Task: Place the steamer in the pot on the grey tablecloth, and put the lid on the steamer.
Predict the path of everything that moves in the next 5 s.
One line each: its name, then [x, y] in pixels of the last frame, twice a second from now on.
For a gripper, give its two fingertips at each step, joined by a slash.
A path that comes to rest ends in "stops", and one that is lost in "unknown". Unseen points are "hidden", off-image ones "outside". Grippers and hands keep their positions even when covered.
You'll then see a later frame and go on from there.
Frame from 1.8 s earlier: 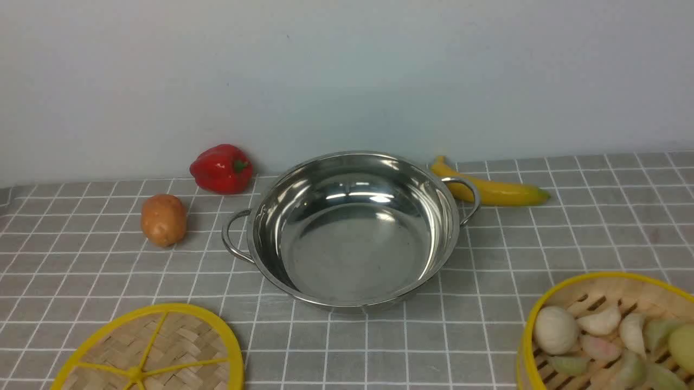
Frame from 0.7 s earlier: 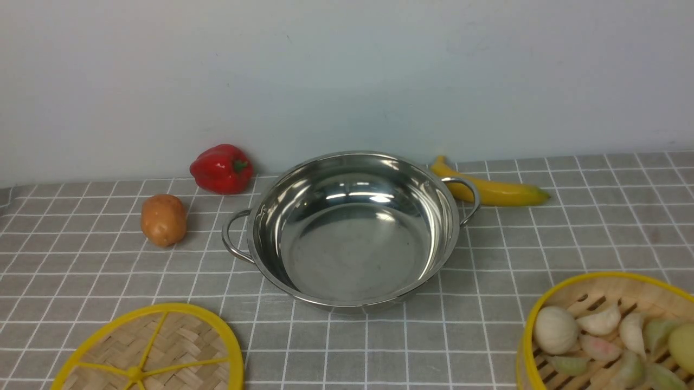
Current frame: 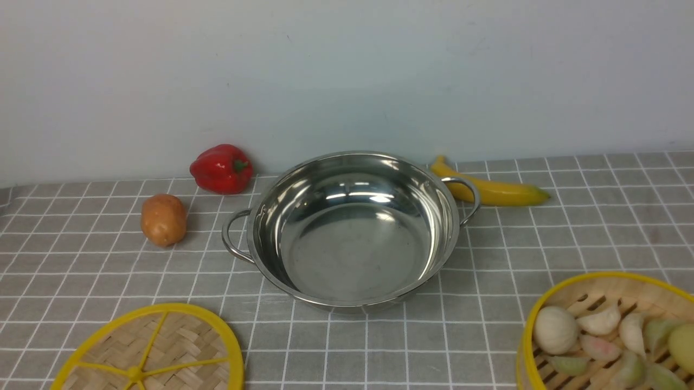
robot's right gripper: outside outside outside outside outside outside/[613, 382] [533, 388]/[558, 369] outside outside outside outside

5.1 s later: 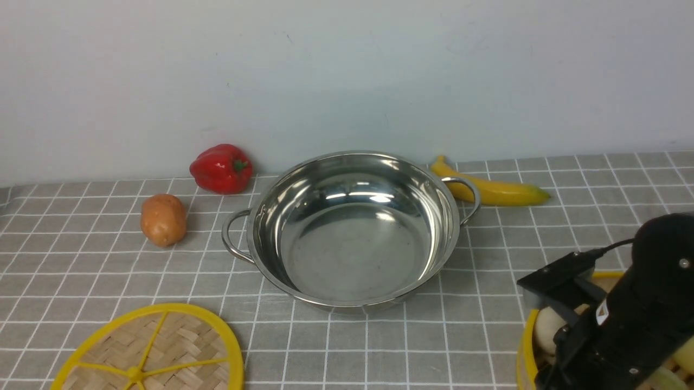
yellow-rimmed bamboo steamer with dumplings: [622, 355] [622, 353] [622, 341] [581, 225] [458, 174] [376, 185] [363, 206] [364, 223] [357, 231] stops
robot's right gripper: outside outside outside [547, 272]/[552, 268] [419, 237]/[421, 231] [351, 243]/[352, 237] [355, 269]/[356, 263] [358, 287]/[359, 281] [356, 288]/[357, 276] [354, 287]/[356, 258] [314, 158]/[322, 139]

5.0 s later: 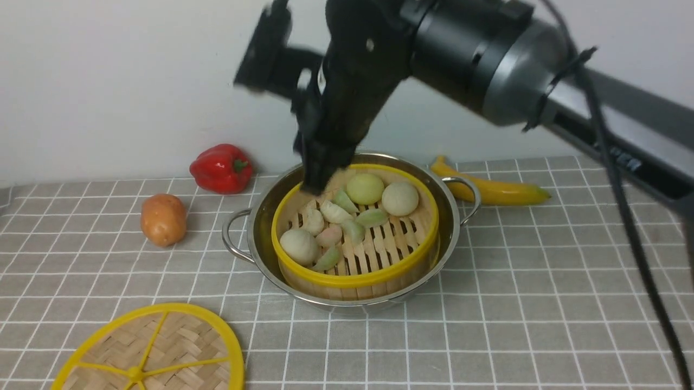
robot's left gripper: outside outside outside outside outside outside outside outside outside outside/[30, 384] outside
robot's right gripper: [314, 158]/[322, 139] [306, 35]/[306, 35] [396, 27]/[398, 27] outside outside outside outside stops

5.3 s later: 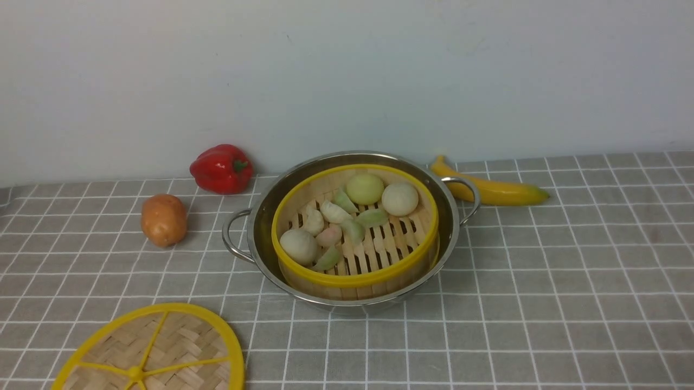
yellow-rimmed woven bamboo lid: [142, 379] [142, 379] [142, 379] [142, 379] [142, 379] [142, 379] [142, 379] [143, 383] [131, 338] [147, 215] [273, 176]
robot's left gripper: outside outside [84, 352]/[107, 358] [128, 373]/[148, 376] [127, 362]/[147, 364] [120, 364]/[140, 366] [127, 377]/[147, 378] [132, 387]/[142, 388] [122, 341]/[132, 341] [106, 176]/[117, 180] [278, 140]/[284, 146]

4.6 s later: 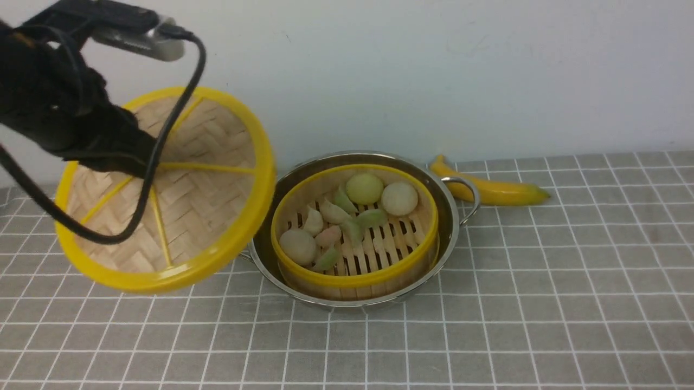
yellow-rimmed woven bamboo lid: [165, 190] [300, 172] [333, 194] [344, 203] [350, 205] [351, 210] [351, 212] [351, 212] [352, 216] stops
robot's left gripper: [143, 164]/[153, 168] [297, 141]/[303, 148] [325, 180]/[330, 187] [334, 175]/[339, 182] [339, 178]/[344, 185] [343, 191]/[348, 197] [342, 185]/[347, 192] [343, 185]/[348, 192] [343, 185]/[348, 191] [339, 170]/[355, 192] [313, 22]/[341, 49]

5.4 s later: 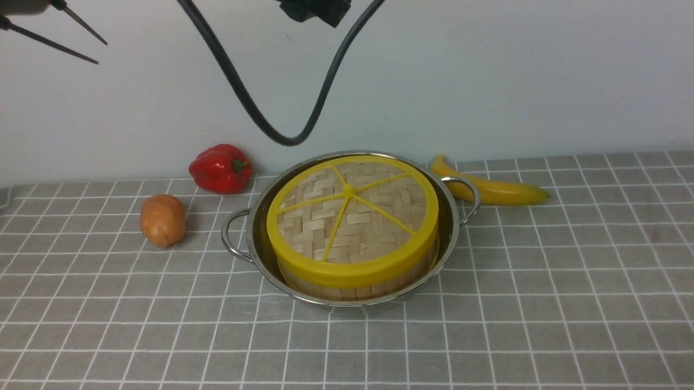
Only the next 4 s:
robot's left gripper: outside/[340, 5] outside outside/[103, 14] [18, 334]/[51, 338] outside outside outside outside outside

